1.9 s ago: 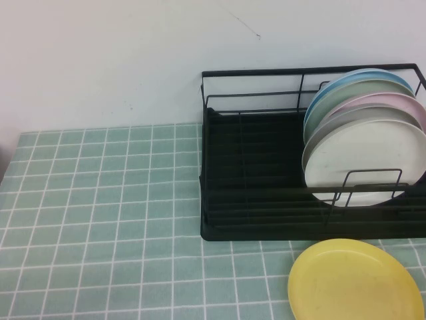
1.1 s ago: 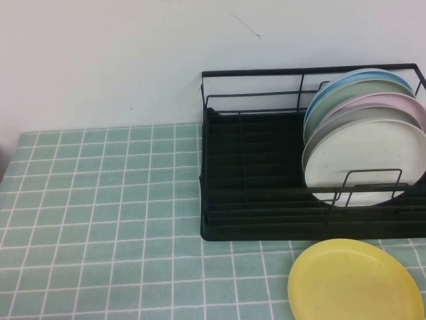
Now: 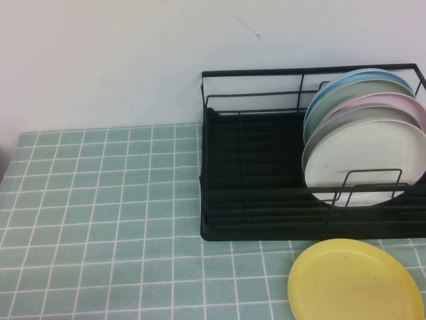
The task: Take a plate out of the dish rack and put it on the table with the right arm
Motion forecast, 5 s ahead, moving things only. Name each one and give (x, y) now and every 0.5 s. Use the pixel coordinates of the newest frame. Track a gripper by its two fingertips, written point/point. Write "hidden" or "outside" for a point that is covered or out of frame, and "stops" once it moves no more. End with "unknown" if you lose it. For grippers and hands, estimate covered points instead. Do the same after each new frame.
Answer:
black robot gripper: outside outside outside outside outside outside (422, 136)/(425, 132) (408, 125)/(418, 116) (393, 134)/(403, 111) (396, 132)/(404, 107) (390, 135)/(397, 113)

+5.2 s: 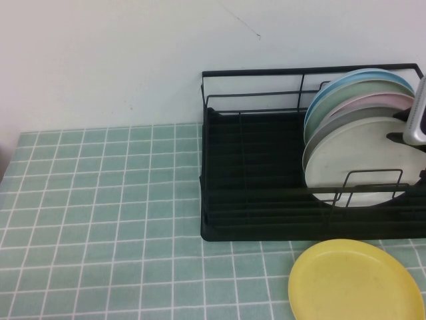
white plate: (366, 162) (373, 135) (398, 174) (404, 255) (371, 280) (356, 277) (352, 284) (351, 294) stops
black robot gripper: (387, 136)/(393, 117) (409, 104)/(414, 98) outside outside outside (405, 278)/(408, 286) (408, 281)/(411, 289) (419, 284)/(421, 293) outside outside outside

